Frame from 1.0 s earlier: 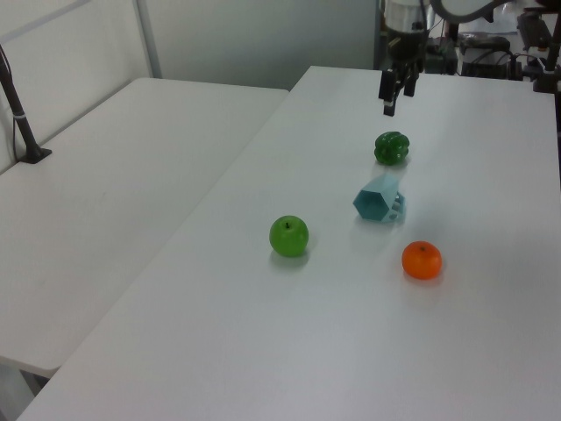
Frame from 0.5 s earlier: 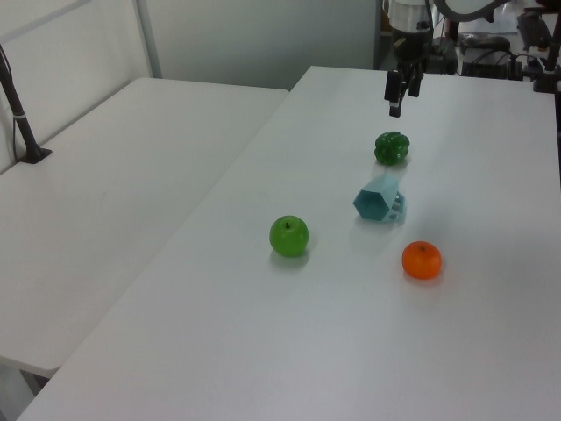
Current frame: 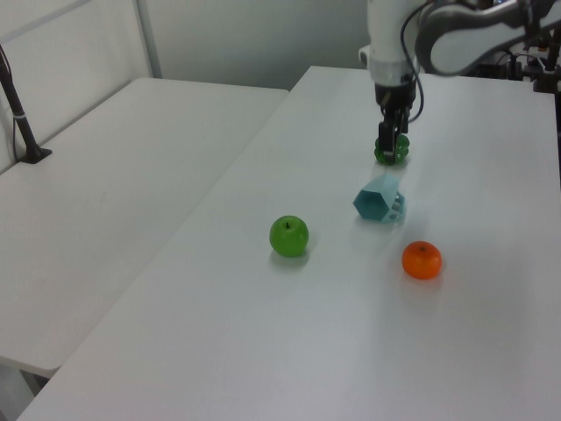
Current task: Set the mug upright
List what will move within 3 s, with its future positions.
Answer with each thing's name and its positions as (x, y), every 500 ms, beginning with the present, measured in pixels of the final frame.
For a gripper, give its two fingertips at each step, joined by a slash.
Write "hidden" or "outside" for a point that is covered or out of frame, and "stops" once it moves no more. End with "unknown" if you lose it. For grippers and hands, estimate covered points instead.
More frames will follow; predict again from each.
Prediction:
light blue faceted mug: (380, 198) (380, 198) (381, 195) (373, 192) (354, 187) (348, 188) (348, 190)
gripper: (402, 134)/(390, 160) (384, 165)/(371, 197) (379, 171)/(370, 196) (373, 173)/(370, 181) (358, 169)/(356, 171) (352, 179)/(346, 185) (367, 152)/(344, 170)

